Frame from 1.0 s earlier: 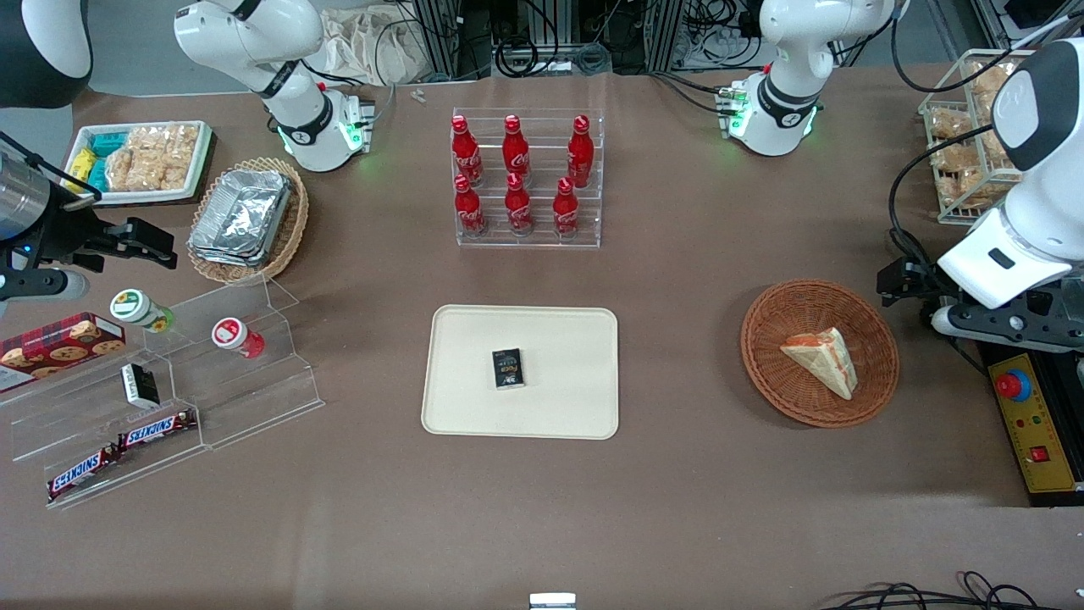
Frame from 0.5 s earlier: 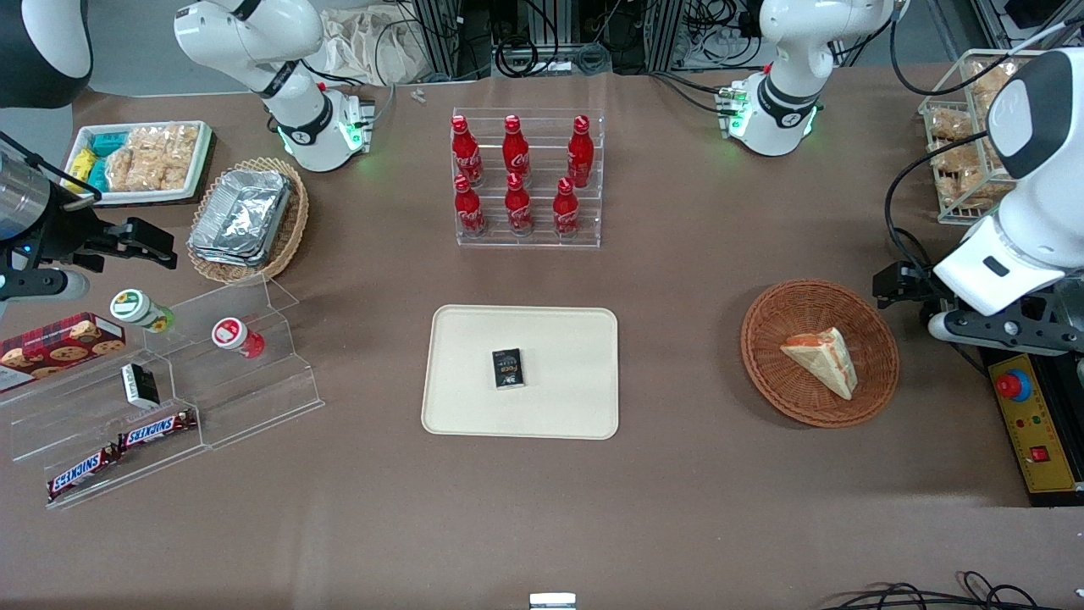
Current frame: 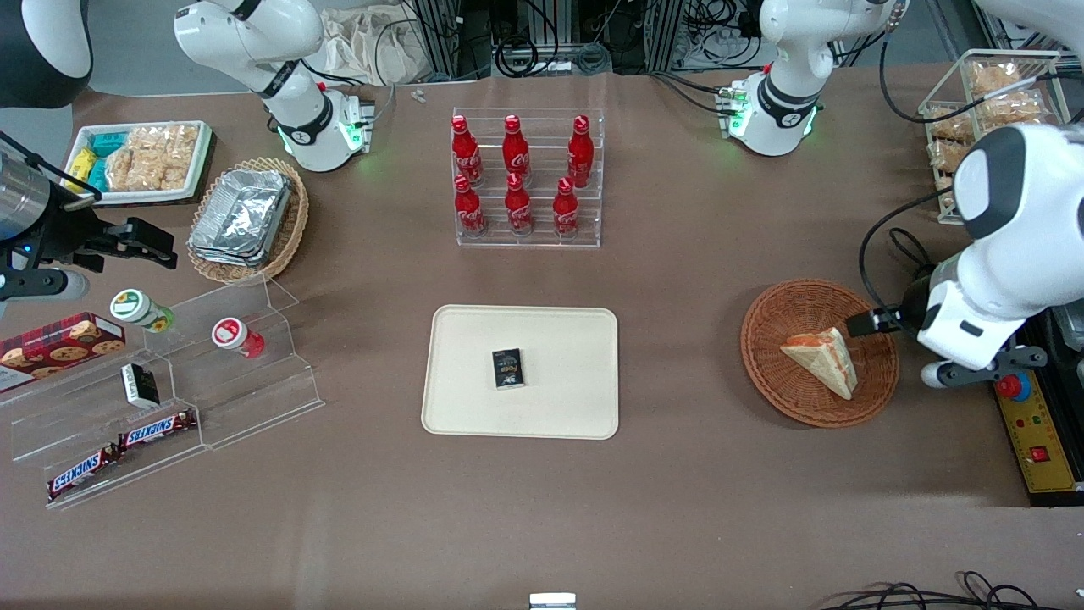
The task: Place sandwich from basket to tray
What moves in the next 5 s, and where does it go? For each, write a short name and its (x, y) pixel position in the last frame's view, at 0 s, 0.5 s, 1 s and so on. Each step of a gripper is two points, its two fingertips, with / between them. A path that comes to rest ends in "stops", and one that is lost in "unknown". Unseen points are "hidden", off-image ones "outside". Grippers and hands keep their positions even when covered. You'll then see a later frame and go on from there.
triangular sandwich: (823, 361) (823, 361) (823, 361) (823, 361) (825, 365) (827, 369) (829, 377) (723, 365) (608, 373) hidden hidden
gripper: (856, 341)/(914, 329) (837, 371)/(875, 341) (838, 366)/(868, 330) (827, 369)/(851, 331) (818, 369)/(838, 332) (828, 376)/(834, 358) (843, 383)/(849, 373) (711, 355)/(722, 350) (602, 369)/(613, 368) (590, 372)/(600, 371) (582, 379)/(610, 376)

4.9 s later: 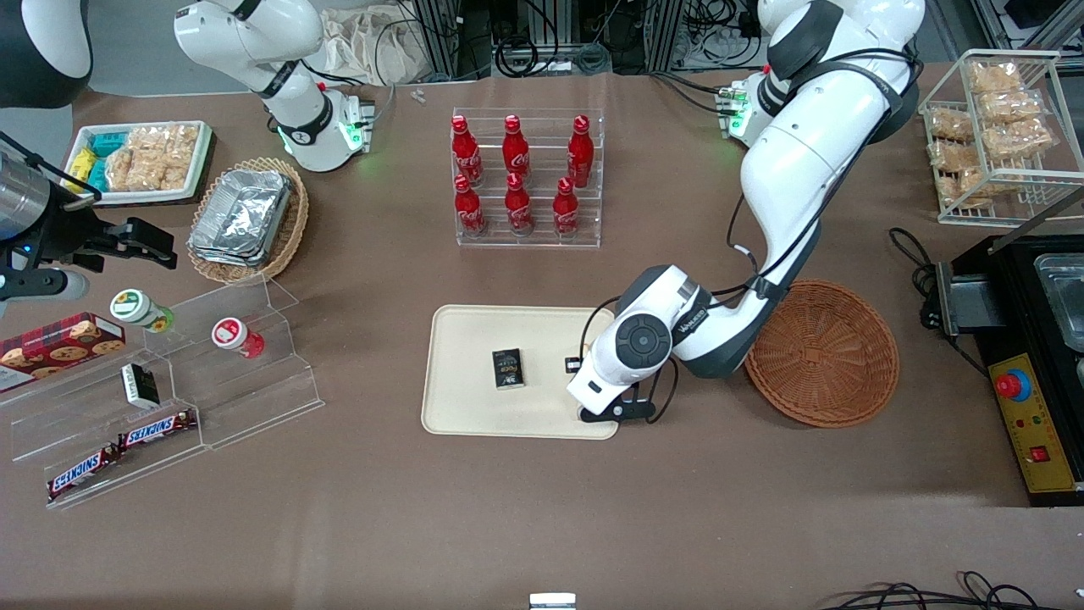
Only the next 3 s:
gripper: (586, 375)/(605, 373) (588, 397)/(635, 389) (692, 389)/(747, 374) (774, 345)/(834, 333) (789, 339)/(848, 327) (823, 319)/(882, 310) (835, 283)/(897, 277)

